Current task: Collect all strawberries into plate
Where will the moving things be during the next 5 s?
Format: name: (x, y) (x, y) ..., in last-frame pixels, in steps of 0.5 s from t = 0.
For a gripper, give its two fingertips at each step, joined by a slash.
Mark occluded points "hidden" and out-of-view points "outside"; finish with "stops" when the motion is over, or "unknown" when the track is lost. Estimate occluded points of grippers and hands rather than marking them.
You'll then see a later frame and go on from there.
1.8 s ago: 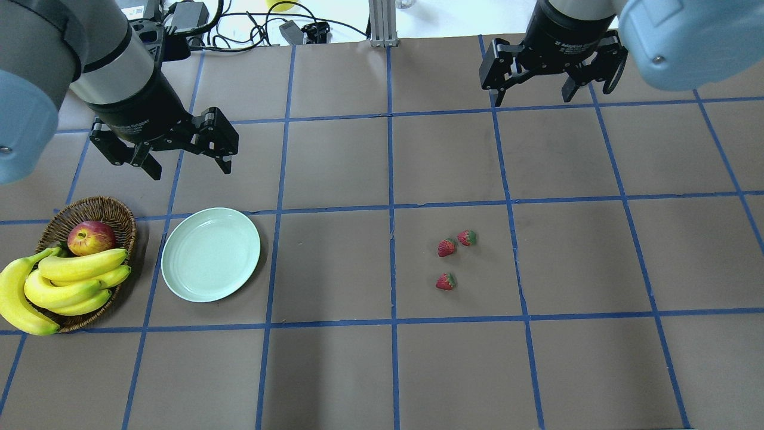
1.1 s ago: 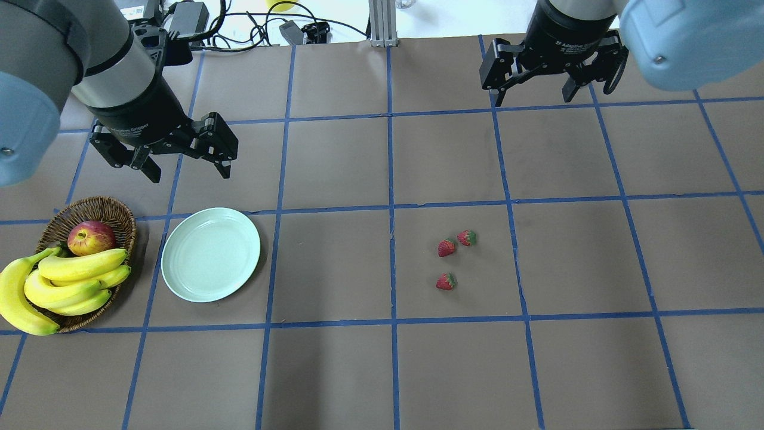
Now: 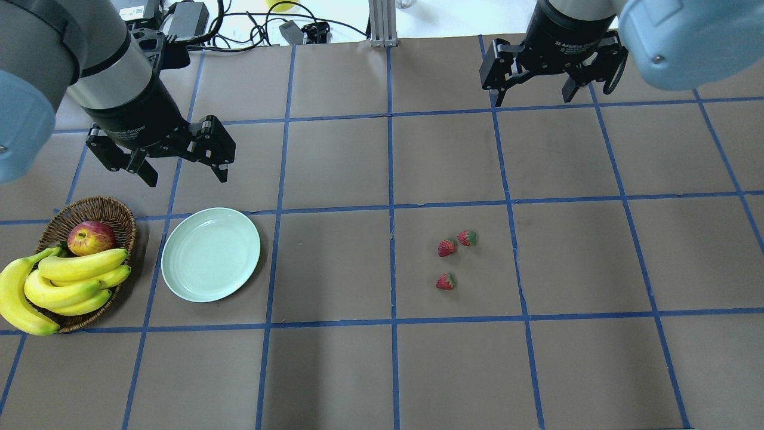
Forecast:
robot's right gripper: (499, 101)/(562, 97) (498, 100)/(561, 97) (496, 103)/(559, 99) (485, 123)/(542, 120) (470, 169)/(518, 167) (469, 217)/(514, 216) (457, 227)/(500, 229) (453, 230)/(493, 232) (463, 234)/(482, 235) (465, 237)/(481, 238) (466, 242)/(482, 242)

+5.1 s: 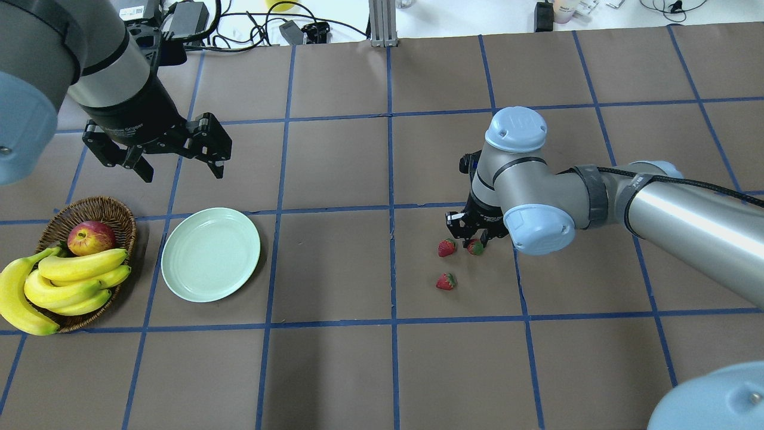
red strawberry: (475, 247) (474, 238) (440, 217) (362, 223) (331, 239) stops
robot's right gripper: (467, 243)/(482, 243) (467, 237)/(482, 237) (433, 214)/(448, 215) (355, 219)/(371, 221) (326, 236)/(340, 237) (326, 241)/(342, 242) (334, 224)/(378, 224) (401, 222)/(447, 222) (420, 248)/(463, 251) (426, 250)/(464, 254) (432, 248)/(464, 252)

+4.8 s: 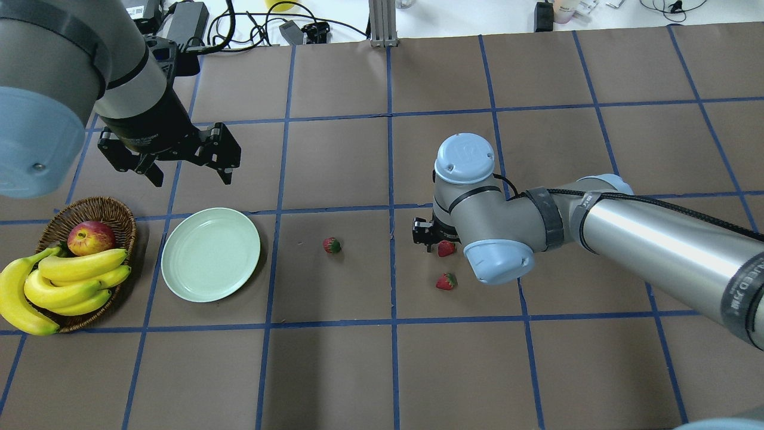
red strawberry: (446, 247) (444, 246) (438, 237) (381, 238) (362, 235) (355, 233) (357, 233) (357, 233) (357, 233) (357, 233) hidden
red strawberry: (445, 282) (445, 282) (445, 282) (445, 282) (445, 282) (445, 282) (445, 282) (445, 282) (444, 281) (410, 269) (368, 264)
robot's right gripper: (432, 247)/(466, 251) (434, 248)/(456, 251) (430, 240)/(445, 242) (373, 238)/(388, 241) (354, 238)/(370, 240) (364, 229)/(407, 236) (424, 267)/(467, 272) (429, 281)/(466, 285) (438, 280)/(455, 282) (406, 267)/(422, 270) (349, 261)/(365, 265)

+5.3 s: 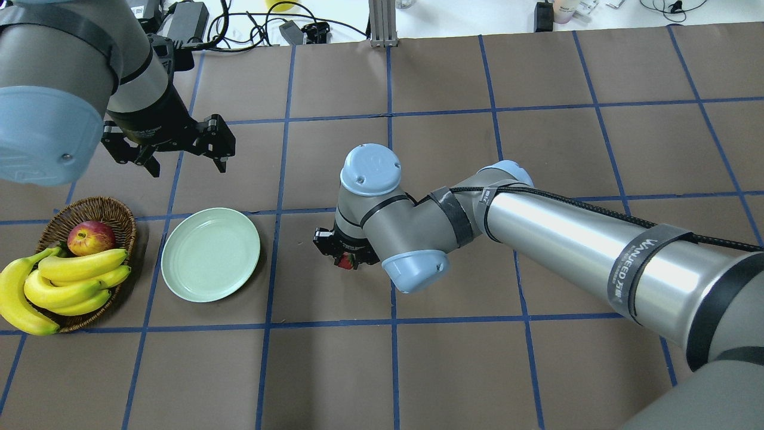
red strawberry: hidden hidden (357, 233) (357, 233) (357, 233) (357, 233) (357, 233) (356, 230) (349, 212) (287, 172) (246, 196)
robot's left gripper: (161, 173)/(222, 168) (166, 179)/(225, 174) (193, 184)/(248, 175) (252, 189)/(299, 180) (305, 203)/(348, 200) (325, 219)/(367, 218) (336, 226)/(373, 226) (348, 231)/(365, 231) (343, 209)/(355, 209) (282, 166)/(296, 167) (195, 189)/(209, 189)
robot's right gripper: (340, 261)/(356, 264) (334, 255)/(367, 262) (361, 209)/(410, 215) (445, 148)/(505, 146) (508, 114)/(573, 107) (518, 93)/(584, 88) (518, 88)/(584, 87) (515, 94)/(580, 93) (511, 103)/(575, 102) (511, 107)/(573, 105) (513, 97)/(574, 94)

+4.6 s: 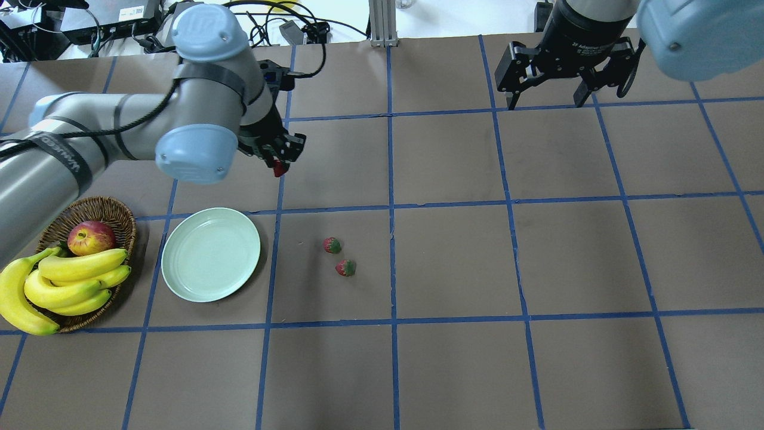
red strawberry: (332, 245) (332, 245) (332, 245) (332, 245) (332, 245) (332, 245) (332, 245) (331, 243) (324, 233) (253, 192) (209, 216)
red strawberry: (281, 168) (242, 199) (204, 229) (193, 236) stops
robot's left gripper: (271, 165)/(285, 166) (191, 193)/(204, 194) (184, 223)/(200, 222) (181, 218)/(225, 214) (244, 221)/(286, 205) (293, 237)/(330, 213) (307, 250)/(341, 224) (319, 258)/(345, 238) (323, 239)/(335, 231) (253, 196)/(267, 190) (203, 225)/(219, 219)
robot's right gripper: (511, 104)/(574, 102) (513, 98)/(574, 95) (510, 104)/(570, 101) (509, 106)/(569, 103) (508, 109)/(568, 106) (506, 118)/(564, 115) (505, 127)/(563, 125) (514, 124)/(573, 120) stops

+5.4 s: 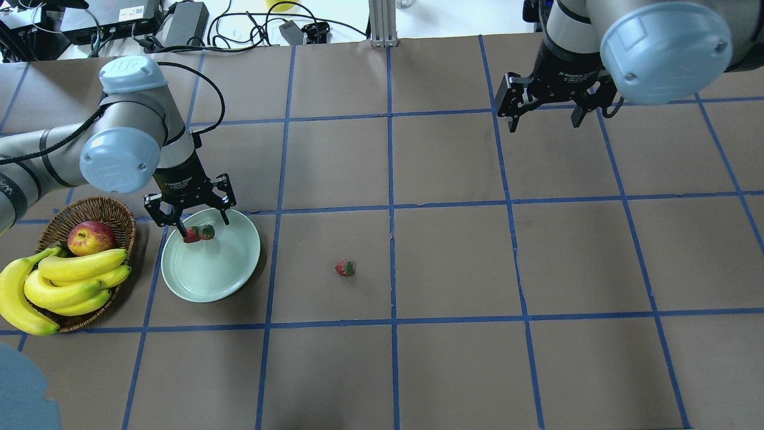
red strawberry: (345, 268) (345, 268) (345, 268) (345, 268) (341, 259) (328, 231) (279, 229) (227, 230) stops
robot's left gripper: (188, 234)/(225, 223) (231, 230)/(275, 210) (294, 252)/(333, 228) (320, 279)/(355, 252) (338, 277)/(356, 263) (328, 240)/(341, 231) (254, 219)/(269, 214) (208, 223)/(226, 220) (186, 217)/(230, 209) (149, 156)/(204, 147) (152, 134)/(212, 125)

